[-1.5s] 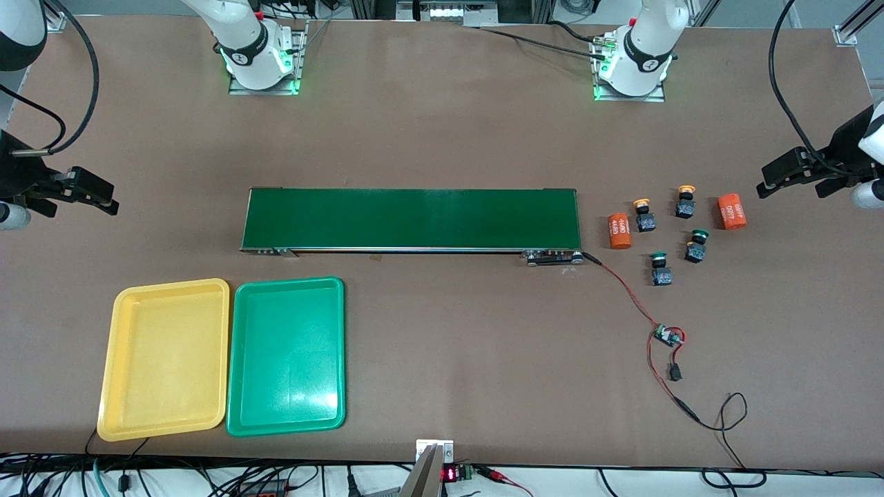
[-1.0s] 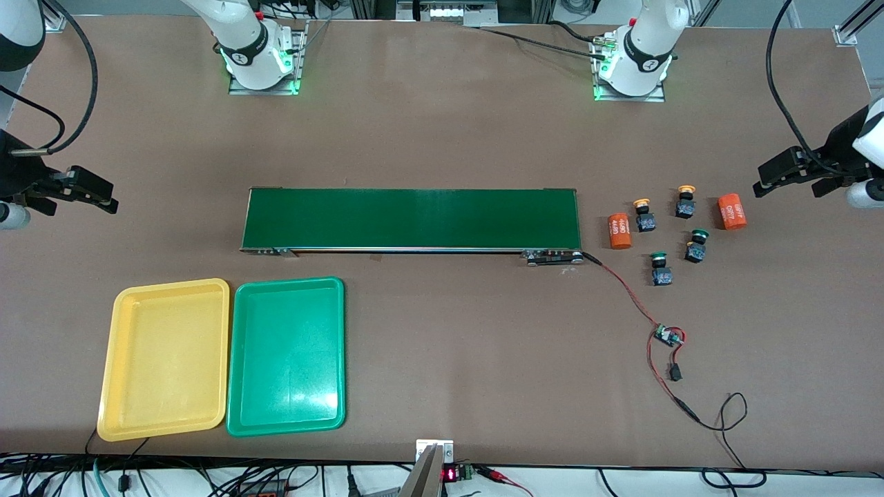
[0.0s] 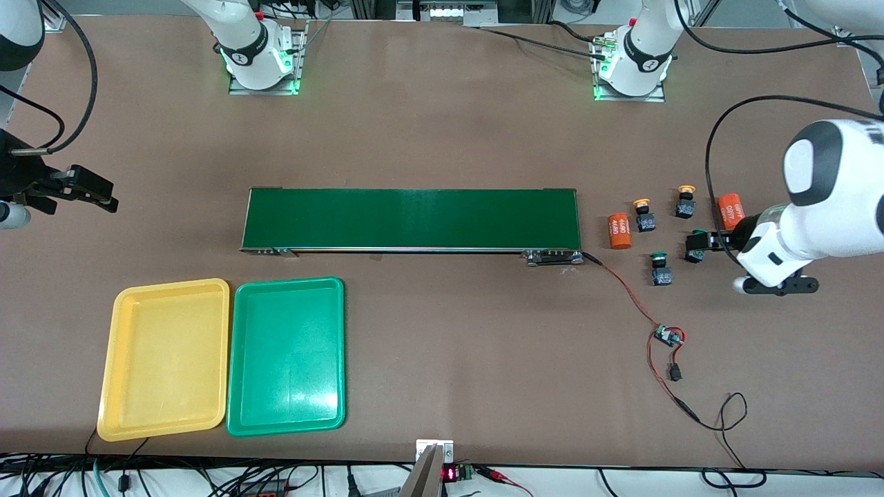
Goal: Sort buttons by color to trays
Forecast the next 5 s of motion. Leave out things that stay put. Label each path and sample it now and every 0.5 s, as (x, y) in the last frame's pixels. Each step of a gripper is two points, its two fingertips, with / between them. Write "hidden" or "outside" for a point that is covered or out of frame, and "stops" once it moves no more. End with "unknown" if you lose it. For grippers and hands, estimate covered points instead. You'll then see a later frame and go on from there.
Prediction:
green push button: (660, 269) (660, 269) (660, 269) (660, 269) (660, 269) (662, 272) (666, 276) hidden hidden hidden (531, 214)
robot's left gripper: (687, 247)/(730, 246) (660, 246)/(699, 246) (651, 256)/(688, 256) (654, 269)/(691, 271) (644, 273)/(680, 274) (650, 274)/(669, 274) (660, 284)/(677, 285) (583, 233)/(600, 236) (541, 215)/(557, 218) (529, 218)/(550, 221) (580, 234)/(620, 234)

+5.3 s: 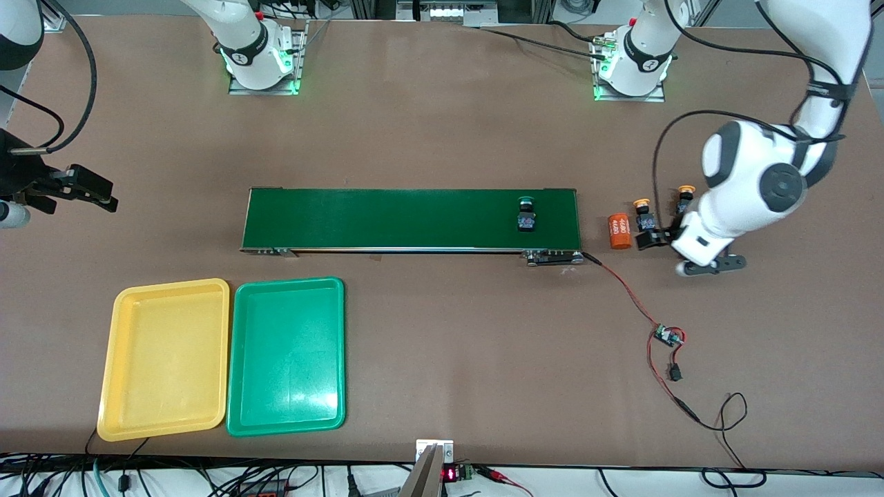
green push button: (526, 214) (517, 214) (509, 214) (500, 214) (491, 214) (481, 214) (473, 214) (465, 214) (456, 214) (448, 214) (440, 214)
green push button: hidden (696, 246) (696, 246) (695, 246) (680, 242) (613, 227) (555, 208) (540, 207) (538, 211) (533, 211) (525, 211)
robot's left gripper: (639, 247)/(675, 242) (687, 249)/(723, 251) (676, 244)/(710, 252) (680, 243)/(702, 252) (684, 250)/(698, 258) (613, 240)/(629, 247) (541, 211)/(558, 213) (536, 213)/(551, 215) (541, 219)/(575, 223) (601, 233)/(637, 233) (602, 230)/(636, 230)

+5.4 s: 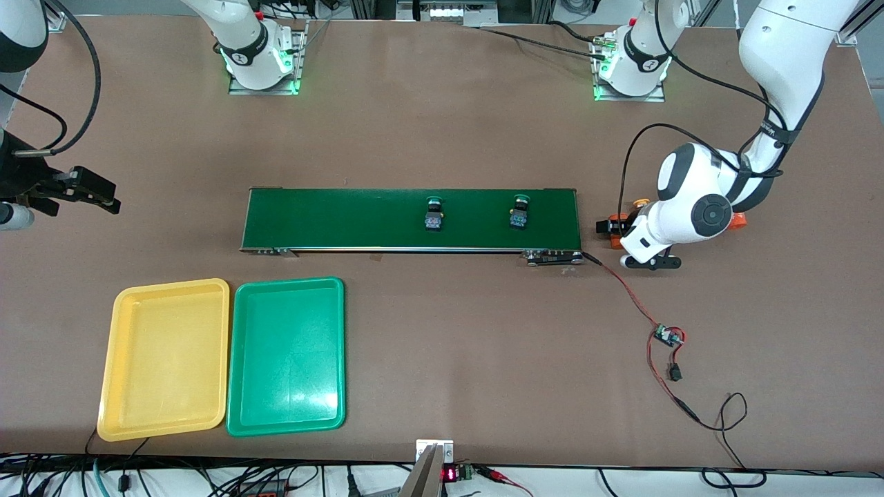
green push button: (434, 214) (426, 214) (418, 214) (410, 214) (402, 214) (395, 214) (387, 214) (379, 214) (369, 214) (361, 214) (352, 214)
green push button: (519, 211) (512, 211) (504, 211) (496, 211) (488, 211) (480, 211) (472, 211) (463, 211) (455, 211) (446, 211) (438, 211)
orange cylinder: (620, 231) (620, 231) (621, 237) (594, 229) (568, 220) (546, 214) (541, 214) (532, 220) (523, 219) (514, 219) (506, 218)
robot's left gripper: (601, 229)/(635, 230) (605, 229)/(631, 229) (613, 238)/(630, 238) (593, 226)/(611, 234) (551, 203)/(561, 220) (549, 205)/(550, 223) (544, 206)/(544, 226) (577, 218)/(583, 254) (644, 240)/(665, 272) (646, 243)/(680, 259) (632, 230)/(666, 236)
robot's right gripper: (59, 211)/(115, 209) (57, 210)/(113, 209) (57, 210)/(113, 209) (59, 211)/(115, 209) (70, 217)/(125, 216) (73, 220)/(127, 218) (76, 217)/(130, 216) (89, 219)/(142, 216) (122, 222)/(175, 215) (167, 240)/(212, 235) (236, 216)/(277, 212)

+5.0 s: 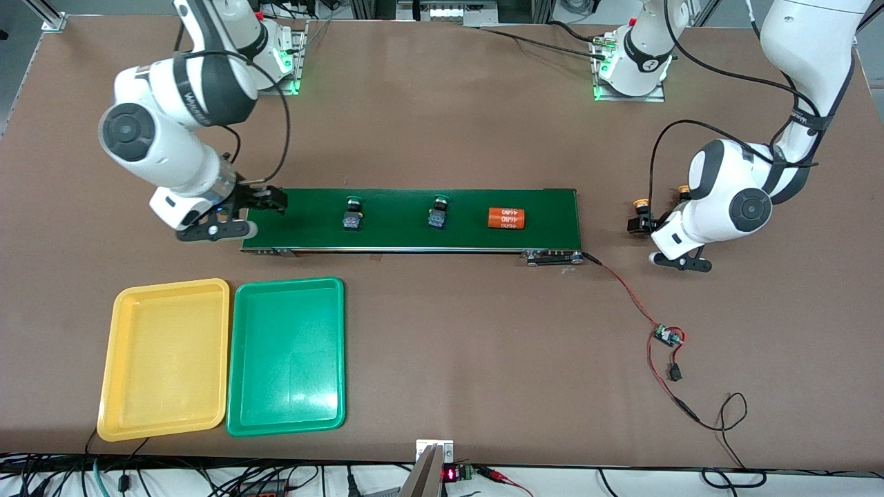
green push button: (352, 214) (344, 214) (335, 214) (332, 214) (328, 214) (323, 215) (290, 227) (262, 263) (273, 314) (280, 324) (280, 324)
green push button: (438, 211) (429, 211) (421, 211) (412, 211) (403, 211) (395, 211) (387, 211) (379, 211) (371, 211) (363, 211) (355, 211)
orange cylinder: (506, 218) (498, 218) (488, 218) (480, 218) (471, 218) (463, 218) (454, 217) (445, 217) (437, 217) (429, 217) (421, 217)
yellow push button: (644, 214) (644, 214) (643, 214) (630, 218) (617, 222) (593, 220) (562, 211) (548, 209) (542, 211) (534, 211) (526, 211)
robot's left gripper: (632, 230)/(667, 236) (627, 221)/(661, 223) (625, 215)/(656, 217) (632, 216)/(646, 217) (632, 231)/(647, 232) (585, 224)/(600, 227) (557, 211)/(572, 215) (543, 211)/(559, 215) (546, 216)/(583, 224) (623, 234)/(658, 232) (662, 225)/(696, 227)
robot's right gripper: (235, 216)/(277, 213) (253, 215)/(294, 211) (280, 209)/(319, 213) (298, 215)/(335, 218) (295, 220)/(331, 222) (304, 229)/(331, 230) (279, 238)/(296, 238) (250, 271)/(269, 270) (260, 328)/(277, 328) (267, 339)/(284, 338) (243, 315)/(283, 314)

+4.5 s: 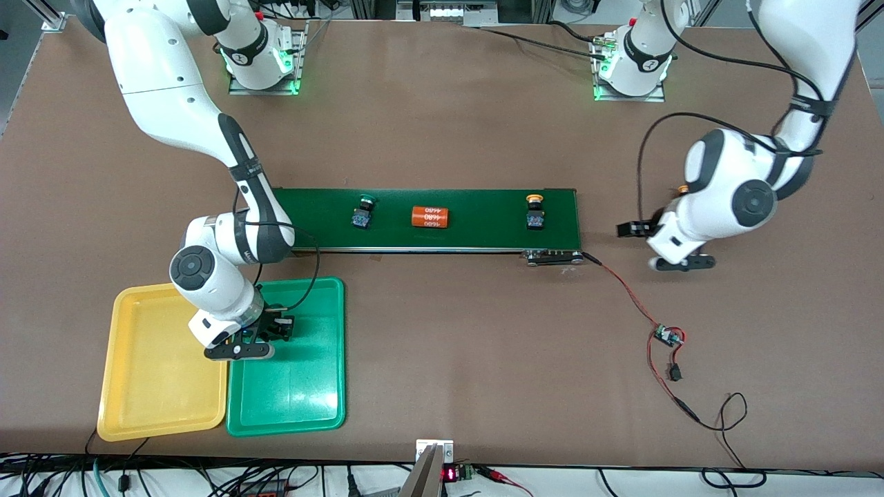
green push button: (363, 211) (355, 211) (348, 211) (340, 211) (331, 211) (327, 216) (318, 240) (306, 276) (308, 302) (309, 316) (309, 316)
orange cylinder: (430, 217) (422, 217) (414, 217) (406, 217) (398, 217) (388, 219) (379, 218) (370, 215) (362, 215) (355, 215) (345, 215)
yellow push button: (535, 211) (527, 211) (519, 211) (511, 211) (503, 211) (494, 211) (485, 211) (477, 211) (468, 211) (460, 211) (452, 211)
yellow push button: (685, 202) (685, 202) (685, 202) (685, 202) (686, 204) (645, 206) hidden hidden hidden (538, 214) (530, 214)
robot's left gripper: (619, 233)/(655, 232) (661, 226)/(695, 228) (671, 211)/(704, 216) (668, 200)/(699, 205) (678, 200)/(692, 204) (652, 219)/(666, 226) (589, 213)/(603, 221) (542, 209)/(557, 215) (539, 212)/(556, 218) (555, 216)/(592, 226) (645, 223)/(682, 224)
robot's right gripper: (267, 338)/(285, 338) (244, 318)/(284, 316) (229, 259)/(267, 261) (272, 222)/(309, 225) (298, 216)/(335, 222) (303, 223)/(337, 230) (305, 233)/(321, 236) (288, 278)/(306, 279) (299, 326)/(315, 327) (287, 328)/(317, 329) (273, 318)/(313, 319)

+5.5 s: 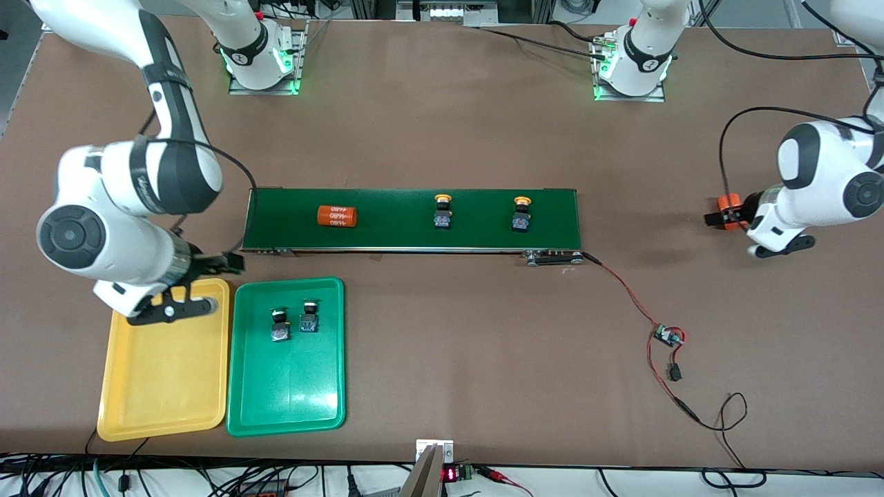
orange cylinder: (337, 215) (328, 215) (319, 215) (309, 215) (300, 215) (291, 215) (283, 215) (274, 215) (266, 215) (258, 216) (250, 217)
yellow push button: (442, 211) (434, 211) (425, 211) (416, 211) (407, 211) (398, 211) (389, 211) (383, 211) (386, 207) (376, 208) (359, 208)
yellow push button: (521, 214) (512, 214) (504, 214) (495, 214) (486, 214) (477, 214) (469, 214) (460, 214) (452, 214) (444, 214) (437, 214)
orange cylinder: (732, 211) (732, 211) (732, 211) (715, 219) (687, 232) (655, 242) (570, 213) (543, 208) (531, 209) (524, 216) (517, 220)
robot's left gripper: (707, 219)/(742, 211) (720, 209)/(755, 202) (715, 208)/(751, 204) (716, 208)/(740, 206) (732, 223)/(753, 225) (646, 229)/(666, 239) (566, 202)/(576, 219) (546, 201)/(548, 219) (545, 196)/(546, 226) (594, 235)/(611, 270) (608, 254)/(649, 276)
robot's right gripper: (190, 278)/(236, 271) (173, 241)/(222, 231) (161, 191)/(207, 184) (222, 193)/(264, 191) (295, 199)/(333, 203) (319, 210)/(358, 212) (334, 221)/(372, 223) (344, 220)/(381, 223) (355, 215)/(391, 217) (360, 216)/(376, 217) (334, 219)/(351, 219)

